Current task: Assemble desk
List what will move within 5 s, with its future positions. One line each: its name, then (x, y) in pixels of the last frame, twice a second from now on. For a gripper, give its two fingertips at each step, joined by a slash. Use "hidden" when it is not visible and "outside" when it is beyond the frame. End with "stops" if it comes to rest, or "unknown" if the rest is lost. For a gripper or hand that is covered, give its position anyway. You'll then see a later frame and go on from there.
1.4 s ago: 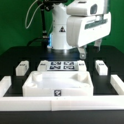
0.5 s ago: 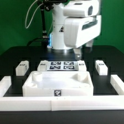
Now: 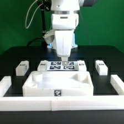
white square tabletop: (58, 85) (59, 85) (59, 85) (59, 86) (59, 86) (72, 88) (83, 89) (85, 90) stops
gripper: (66, 64)/(67, 58) (60, 74)/(61, 68) (56, 80)/(56, 74) (56, 77)/(56, 76) (56, 77)/(56, 77) (67, 79)/(67, 78) (77, 80)/(77, 80) (77, 81)/(77, 79) (78, 84)/(76, 77) (77, 84)/(76, 76) (85, 69)/(88, 64)

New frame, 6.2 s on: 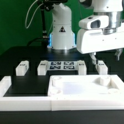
gripper: (98, 64)/(115, 61) (97, 63)/(113, 60) (97, 63)/(113, 60) (93, 61)/(109, 59) (98, 60)/(115, 58) (100, 62)/(118, 60) (98, 65)/(116, 64) (97, 67)/(114, 67) (96, 70)/(112, 70) (100, 70)/(108, 70) (100, 70)/(108, 70)

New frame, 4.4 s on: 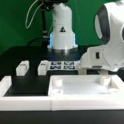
white table leg: (102, 68) (102, 68) (99, 58) (101, 54) (103, 47) (109, 41) (113, 43) (112, 51) (115, 58) (118, 65) (116, 68)
gripper: (100, 70)/(108, 70) (100, 70)/(108, 70) (98, 55)/(106, 55) (98, 55)/(106, 54) (99, 36)/(109, 35) (101, 36)/(111, 35) (106, 27)/(117, 25) (102, 38)/(113, 37) (106, 40)/(117, 39) (115, 49)/outside (109, 52)/(119, 51)

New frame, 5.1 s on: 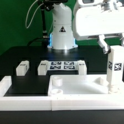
white table leg: (116, 69) (117, 71) (116, 73) (116, 73) (115, 73) (115, 73) (115, 73) (115, 73) (114, 73) (115, 74) (116, 74)
gripper: (110, 52)/(120, 51) (112, 56)/(122, 55) (111, 57)/(121, 56) (107, 57)/outside (104, 57)/outside (109, 60)/outside (104, 63)/outside (106, 62)/(121, 60) (108, 61)/(119, 60) (112, 61)/(120, 62) (113, 60)/outside

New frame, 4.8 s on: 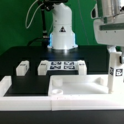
gripper: (116, 61)/(123, 62) (106, 61)/outside (103, 63)/outside (111, 64)/(122, 63) (109, 63)/(120, 64) (115, 63)/(120, 65) (110, 63)/outside (106, 65)/outside (108, 66)/outside (112, 65)/(123, 66) (114, 65)/(120, 67)

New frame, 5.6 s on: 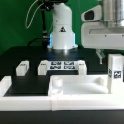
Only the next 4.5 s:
gripper: (107, 64)/outside (104, 66)/outside (107, 67)/outside (110, 66)/(121, 66) (110, 65)/(116, 67) (106, 65)/(123, 68) (102, 66)/outside (106, 65)/outside (112, 64)/(123, 64) (111, 63)/(121, 65)

